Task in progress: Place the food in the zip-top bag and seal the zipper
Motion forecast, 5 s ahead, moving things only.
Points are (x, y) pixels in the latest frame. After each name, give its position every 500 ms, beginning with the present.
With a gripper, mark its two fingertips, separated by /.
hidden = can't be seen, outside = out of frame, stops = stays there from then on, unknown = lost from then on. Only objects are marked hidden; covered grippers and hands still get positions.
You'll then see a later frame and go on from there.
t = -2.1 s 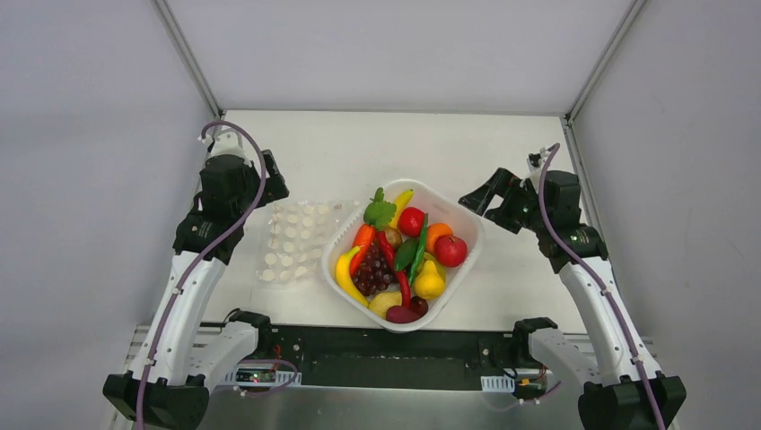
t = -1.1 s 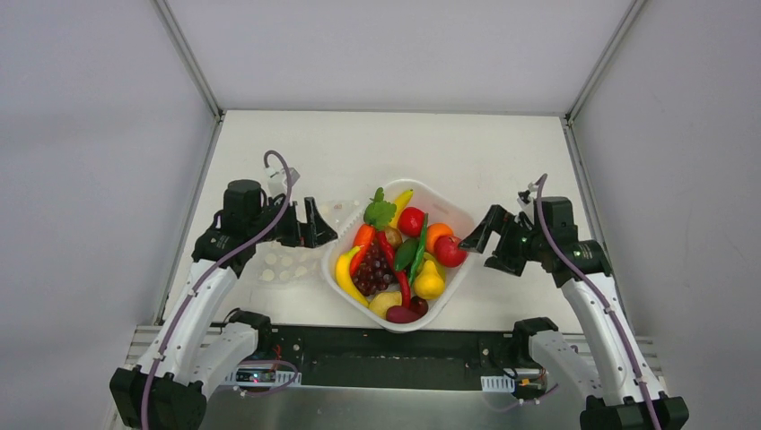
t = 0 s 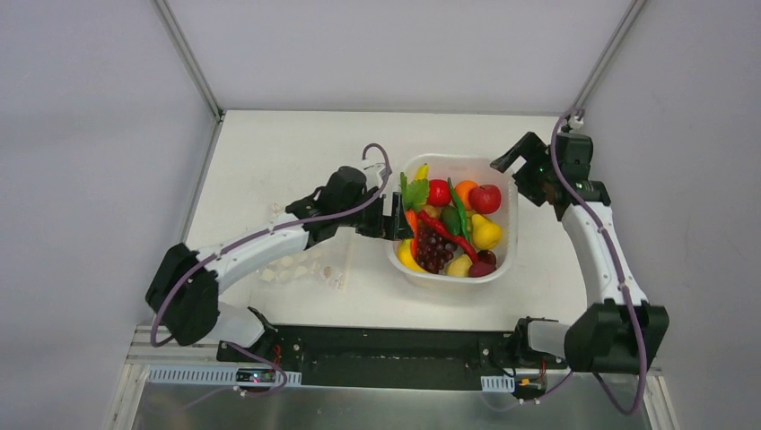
clear dotted zip-top bag: (306, 244) (306, 244) (306, 244) (306, 244) (306, 244) (306, 244) (306, 244) (313, 240) (334, 235) (345, 239) (349, 240)
robot's left gripper: (391, 230)/(415, 234) (367, 235)/(394, 241) (400, 245)/(421, 249) (379, 238)/(408, 245) (307, 235)/(342, 239) (306, 237)/(333, 245) (321, 248)/(327, 249) (326, 241)/(326, 241) (341, 241)/(341, 241) (351, 247)/(351, 247) (341, 242)/(354, 245)
robot's right gripper: (493, 164)/(517, 186) (492, 180)/(516, 201) (489, 162)/(513, 183) (473, 171)/(491, 190) (461, 191)/(474, 203) (458, 194)/(471, 206) (457, 196)/(470, 209) (452, 199)/(463, 210) (401, 227)/(408, 229) (375, 231)/(383, 233) (373, 234)/(373, 234)

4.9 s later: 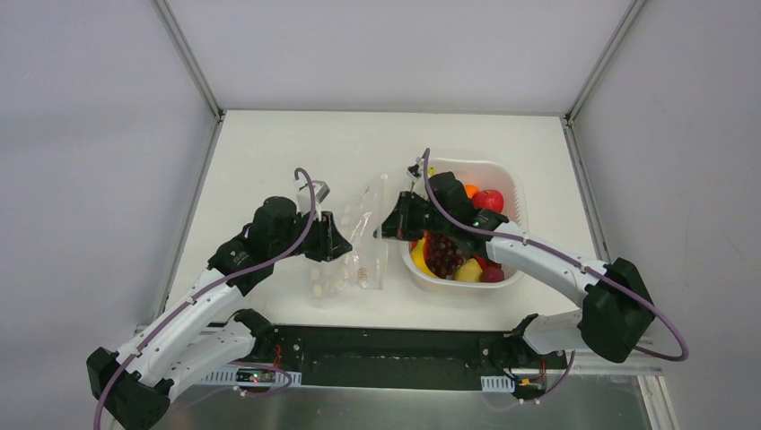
clear dotted zip-top bag: (350, 240) (347, 239) (346, 238) (345, 237) (346, 236) (346, 236) (345, 235) (346, 234) (343, 237) (338, 243) (335, 244)
robot's left gripper: (345, 243)/(352, 245) (345, 234)/(364, 240) (353, 241)/(372, 250) (357, 234)/(376, 242) (354, 235)/(372, 242) (361, 235)/(378, 242) (355, 233)/(369, 238) (359, 225)/(368, 228) (359, 227)/(361, 227) (343, 219)/(343, 220) (338, 228)/(338, 228)

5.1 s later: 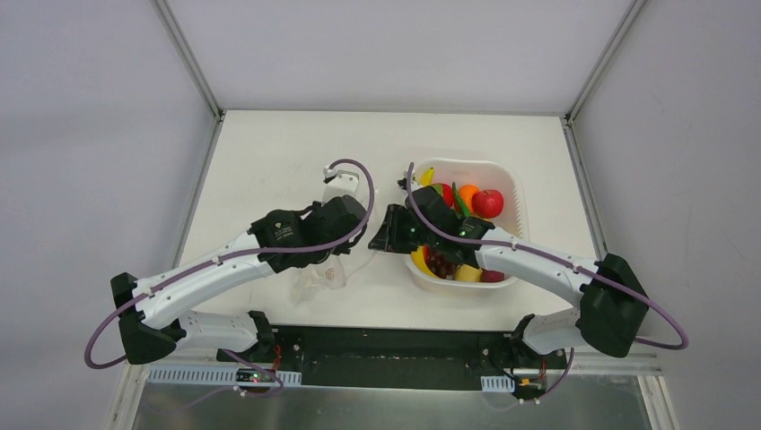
orange carrot with green leaves: (421, 221) (421, 221) (423, 221) (423, 221) (423, 221) (423, 221) (423, 221) (435, 214) (446, 200) (434, 182) (406, 198)
robot's left gripper: (341, 232)/(341, 232) (336, 233)/(336, 233) (316, 226)/(317, 226) (325, 227)/(326, 227) (329, 228)/(330, 228) (332, 229)/(332, 229) (333, 229)/(333, 229) (334, 229)/(335, 229) (341, 229)/(341, 229) (352, 233)/(352, 233) (362, 234)/(362, 234)
robot's right gripper: (370, 245)/(376, 245) (367, 238)/(367, 238) (375, 238)/(376, 238) (365, 236)/(381, 234) (425, 207)/(442, 211) (422, 223)/(435, 225) (415, 226)/(428, 228) (429, 212)/(440, 213) (453, 187)/(463, 190) (440, 173)/(446, 177) (400, 190)/(407, 192)

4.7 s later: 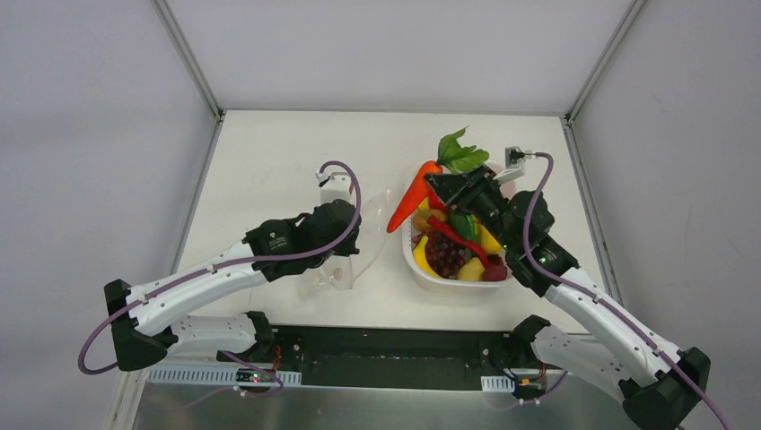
clear dotted zip-top bag: (342, 242) (347, 243) (350, 240) (344, 237) (334, 228) (333, 229) (327, 230) (326, 233) (329, 234) stops
orange carrot with green leaves: (427, 182) (394, 206) (363, 223) (348, 236) (336, 238) (336, 241) (327, 242) stops
green cucumber: (463, 227) hidden hidden hidden hidden hidden (463, 227) (463, 227) (463, 227) (463, 226) (458, 209)
robot's left gripper: (355, 233)/(356, 233) (363, 232)/(363, 232) (345, 219)/(346, 219) (336, 219)/(336, 219) (327, 212)/(327, 212) (327, 217)/(327, 217) (314, 217)/(315, 217) (332, 223)/(332, 223) (335, 225)/(336, 225) stops
robot's right gripper: (426, 175)/(432, 178) (394, 197)/(402, 200) (358, 214)/(373, 214) (368, 217)/(389, 214) (359, 212)/(378, 210) (347, 220)/(366, 220) (401, 199)/(423, 201) (448, 219)/(468, 223) (454, 225)/(473, 229) (461, 230)/(466, 231) (463, 216)/(470, 217)

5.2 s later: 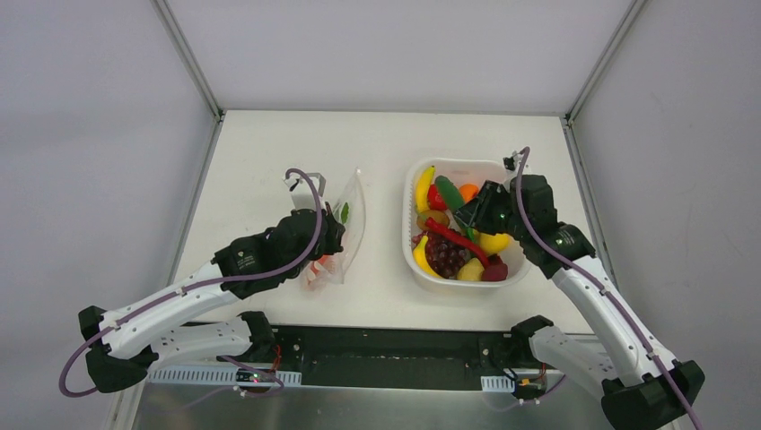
clear dotted zip-top bag: (333, 234) (336, 234) (339, 235) (347, 236) (355, 236) (352, 239) (341, 234) stops
orange carrot with green leaves: (327, 247) (329, 247) (330, 247) (337, 249) (346, 252) (342, 250) stops
green cucumber: (455, 202) (405, 224) (390, 231) (379, 223) (367, 210) (347, 244) (340, 253) stops
robot's left gripper: (343, 225)/(343, 225) (349, 226)/(349, 226) (351, 226)/(352, 226) (367, 224)/(368, 224) (369, 223)/(370, 223) (356, 221)/(356, 221) (348, 222)/(348, 222) (348, 224)/(348, 224) (348, 225)/(348, 225) (351, 228)/(351, 228) (358, 230)/(358, 230)
robot's right gripper: (457, 212)/(463, 214) (418, 230)/(421, 231) (402, 241)/(406, 241) (390, 220)/(397, 220) (379, 218)/(387, 217) (363, 230)/(389, 225) (395, 211)/(420, 206) (450, 198)/(473, 205) (446, 198)/(465, 205) (429, 179)/(443, 185) (424, 173)/(436, 177)

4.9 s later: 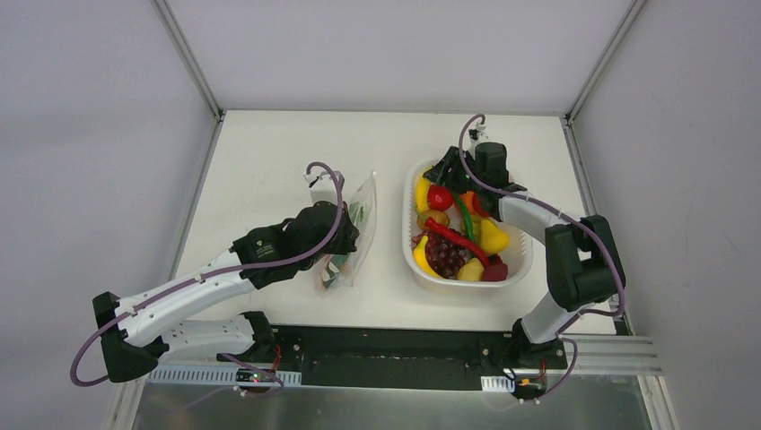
clear dotted zip-top bag: (345, 235) (346, 235) (346, 235) (348, 236) (348, 236) (348, 236) (350, 236) (357, 240) stops
orange carrot with green leaves: (340, 248) (340, 248) (340, 248) (341, 248) (341, 248) (341, 248) (341, 248) (346, 251) (350, 252) stops
green cucumber: (341, 254) (341, 254) (341, 254) (342, 254) (342, 254) (342, 254) (343, 254) (347, 257) (351, 258) stops
yellow banana: (423, 191) (423, 191) (424, 191) (433, 188) (444, 186) (449, 175) (424, 189) (392, 211) (392, 218) (391, 225) (385, 226)
robot's left gripper: (357, 230)/(358, 230) (359, 231)/(359, 231) (359, 231)/(359, 231) (361, 231)/(362, 231) (363, 233)/(364, 233) (364, 233)/(364, 233) (365, 233)/(365, 233) (374, 238)/(375, 238) stops
robot's right gripper: (425, 174)/(437, 178) (424, 172)/(433, 175) (426, 173)/(431, 174) (437, 167)/(442, 168) (454, 160)/(460, 162) (462, 153)/(467, 155) (433, 171)/(435, 169) (399, 198)/(398, 192) (392, 213)/(389, 205) (395, 221)/(391, 212) (389, 218)/(385, 209)

